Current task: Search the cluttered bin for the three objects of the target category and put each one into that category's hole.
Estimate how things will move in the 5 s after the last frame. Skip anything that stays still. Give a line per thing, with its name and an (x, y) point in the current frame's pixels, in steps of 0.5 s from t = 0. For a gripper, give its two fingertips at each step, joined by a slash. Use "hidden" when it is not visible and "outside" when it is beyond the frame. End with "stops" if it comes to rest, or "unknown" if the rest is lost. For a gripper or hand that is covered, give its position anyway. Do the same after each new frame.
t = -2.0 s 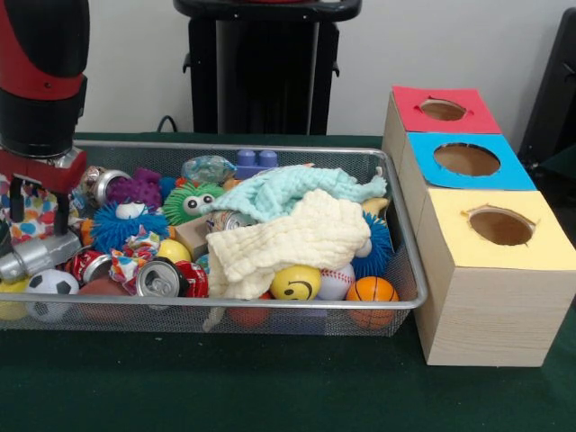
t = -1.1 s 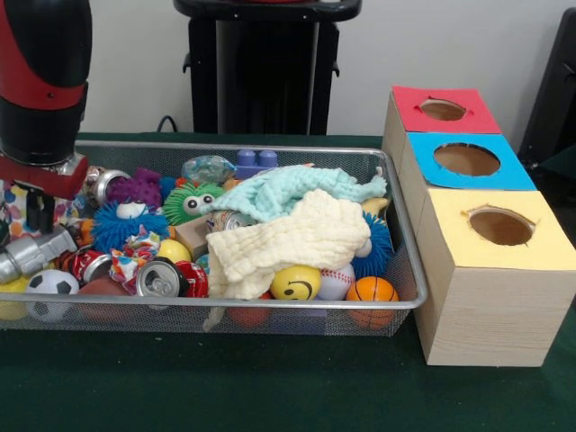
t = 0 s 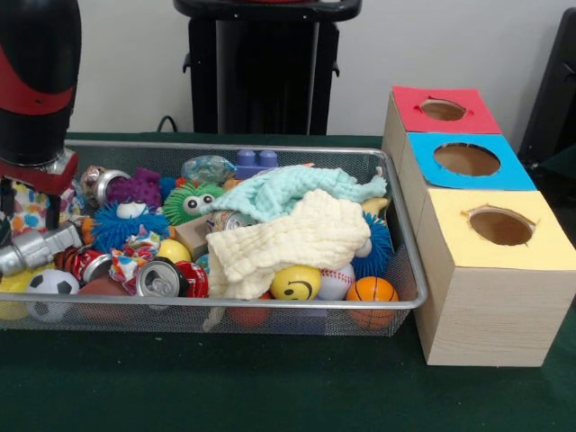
crumpled polka-dot paper: (38, 208) (43, 200) (49, 198) (52, 192) (55, 175) (39, 144) (57, 130) (156, 143) (266, 147) (294, 153) (271, 169)
silver toy figure: (37, 249) (36, 235) stops
gripper: (39, 226)/(5, 217) (45, 226)/(12, 217) (48, 228)/(40, 226) (45, 217)/(45, 217) (39, 176)/(39, 176) (13, 136)/(13, 136) (25, 126)/(25, 126) (125, 137)/(125, 137) (249, 140)/(249, 140) (278, 142)/(278, 142) (253, 162)/(253, 162)

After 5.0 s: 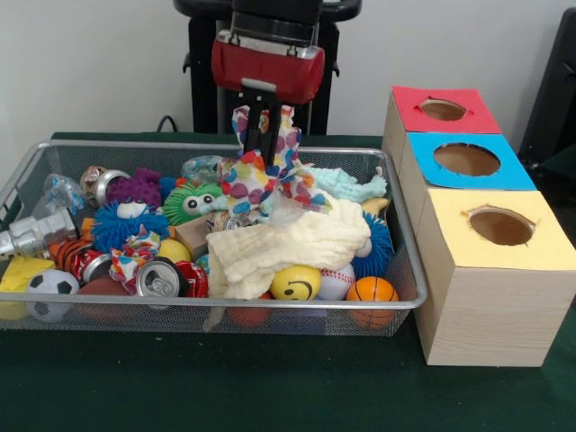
crumpled polka-dot paper: (271, 169) (298, 159) (313, 154) (300, 158) stops
gripper: (253, 162)/(253, 162) (282, 153)/(282, 153) (305, 147)/(305, 147) (304, 155)/(272, 145) (273, 133)/(240, 123) (215, 94)/(182, 84) (140, 105)/(110, 93) (93, 138)/(67, 126) (70, 159)/(63, 157) (60, 171)/(60, 171) (61, 185)/(30, 175)

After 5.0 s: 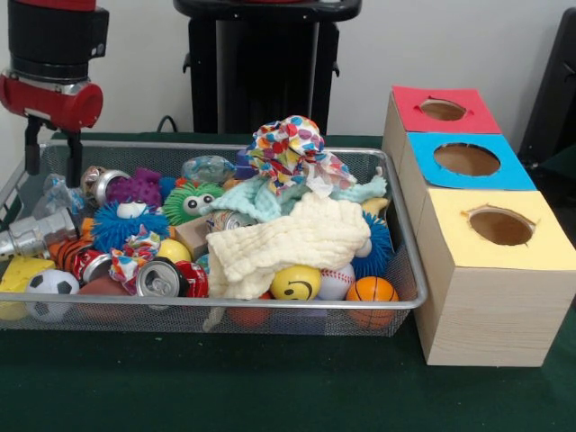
gripper: (61, 185)/(30, 175) (60, 195)/(29, 186) (80, 210)/(49, 203) (96, 217)/(64, 210) (104, 212)/(70, 204) (83, 194)/(49, 184) (83, 194)/(49, 185) (87, 198)/(56, 190) (61, 178)/(29, 167) (47, 167)/(15, 155) (49, 165)/(19, 153)

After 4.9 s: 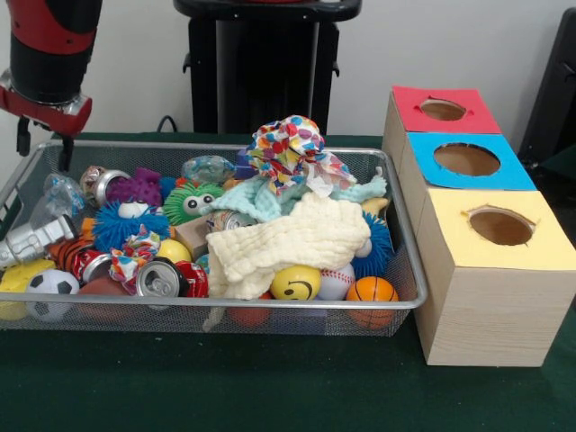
gripper: (50, 167)/(19, 155) (39, 156)/(10, 145) (36, 149)/(8, 138) (51, 151)/(23, 141) (57, 177)/(28, 168) (76, 191)/(48, 182) (82, 194)/(54, 186) (86, 194)/(56, 186) (82, 195)/(52, 186) (73, 193)/(43, 183) (75, 191)/(46, 180)

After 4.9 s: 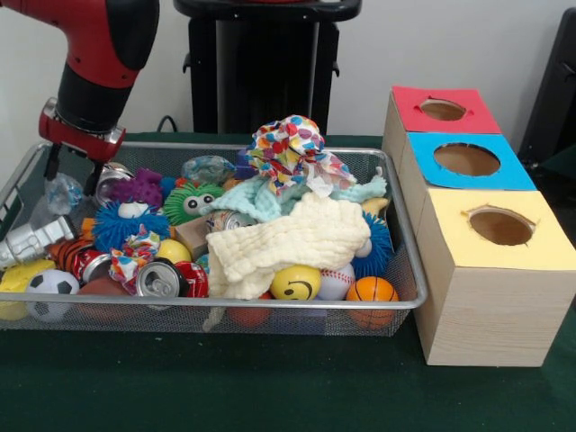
crushed clear plastic bottle: (56, 202) (56, 202) (54, 203) (59, 203) (61, 203) (63, 199) (67, 190) (71, 188) (74, 183) (75, 179) (76, 178)
crushed beige soda can: (111, 184) (111, 184) (109, 184) (109, 184) (110, 184) (110, 183) (114, 181) (118, 181) stops
gripper: (76, 191)/(47, 181) (76, 192)/(47, 181) (67, 199)/(38, 188) (60, 225)/(32, 214) (65, 230)/(37, 220) (66, 226)/(38, 216) (68, 208)/(41, 198) (71, 209)/(44, 200) (73, 206)/(46, 196) (75, 190)/(48, 180) (76, 190)/(50, 181)

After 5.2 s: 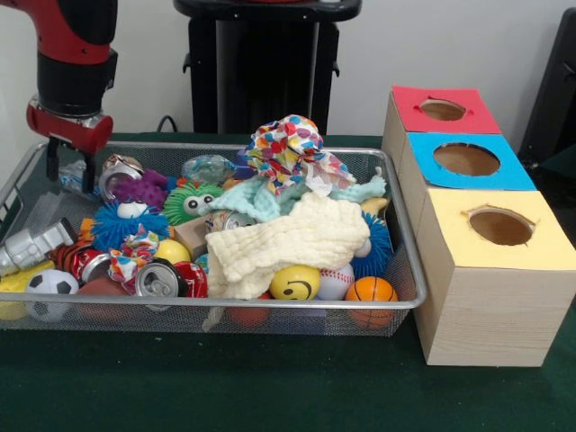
crushed beige soda can: (121, 177) (111, 183) stops
gripper: (88, 170)/(61, 161) (92, 159)/(65, 150) (92, 160)/(66, 151) (88, 160)/(62, 152) (84, 162)/(57, 154) (82, 166)/(54, 160) (89, 165)/(62, 159) (112, 172)/(83, 169) (118, 177)/(87, 177) (102, 171)/(69, 170) (92, 175)/(59, 175)

